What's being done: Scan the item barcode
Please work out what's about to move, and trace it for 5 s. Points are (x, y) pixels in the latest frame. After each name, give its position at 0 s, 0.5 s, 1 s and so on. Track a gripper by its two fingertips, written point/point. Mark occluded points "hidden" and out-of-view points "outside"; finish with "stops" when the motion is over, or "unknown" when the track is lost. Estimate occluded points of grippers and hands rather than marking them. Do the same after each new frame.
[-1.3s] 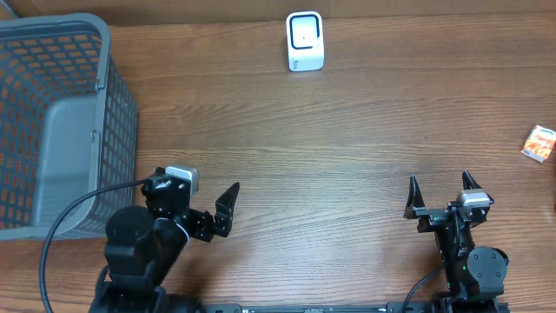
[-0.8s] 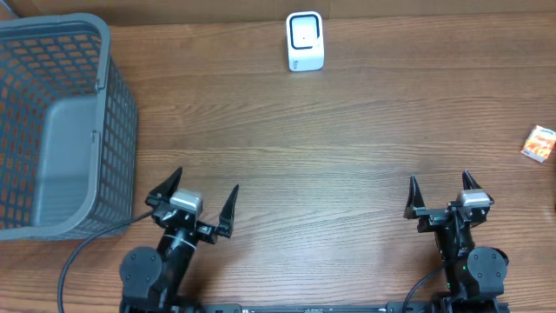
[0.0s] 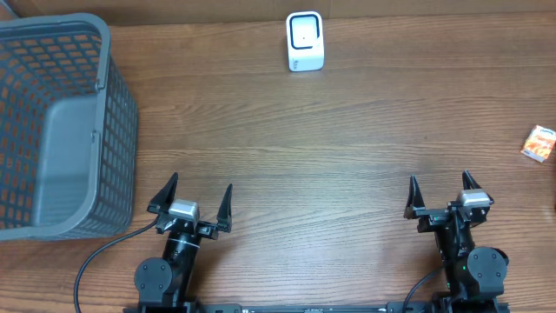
robot's left gripper: (179, 174)/(226, 184) (179, 180)/(224, 188) (177, 180)/(223, 187) (175, 180)/(220, 186) (168, 182)/(214, 185) (162, 184)/(208, 183) stops

